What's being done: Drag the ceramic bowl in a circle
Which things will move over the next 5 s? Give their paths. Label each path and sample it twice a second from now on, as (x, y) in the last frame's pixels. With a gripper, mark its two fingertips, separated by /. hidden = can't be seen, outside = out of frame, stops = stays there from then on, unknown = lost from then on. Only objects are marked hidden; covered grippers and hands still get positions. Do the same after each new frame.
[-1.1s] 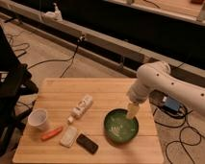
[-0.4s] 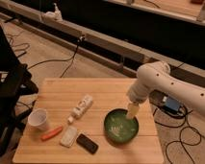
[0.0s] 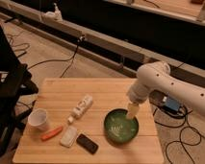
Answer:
green ceramic bowl: (121, 126) (121, 126) (121, 126) (121, 126) (121, 126) (121, 126) (121, 126) (121, 126) (121, 124) (121, 116) (113, 112)
robot's right gripper: (128, 118)/(127, 97) (128, 118)/(127, 97) (127, 121)/(126, 100) (127, 127)/(125, 106) (127, 134)/(123, 112) (127, 136)/(121, 115) (126, 146)/(118, 124) (123, 152)/(117, 133) (122, 143)/(120, 137) (120, 130)/(120, 128) (110, 114)/(110, 113)

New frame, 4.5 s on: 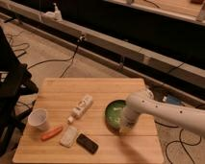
green ceramic bowl: (121, 116) (113, 112) (110, 111) (129, 118) (136, 112) (121, 109) (126, 115) (132, 118) (131, 109) (115, 107) (114, 114)
robot's right gripper: (120, 130)/(120, 128) (110, 114)/(110, 113) (108, 125)/(108, 124) (131, 134)/(131, 133) (132, 122)/(132, 121) (120, 119)/(120, 118) (118, 134)/(118, 132) (137, 134)/(137, 132) (131, 121)/(131, 120) (111, 120)/(110, 119) (111, 129)/(111, 127)

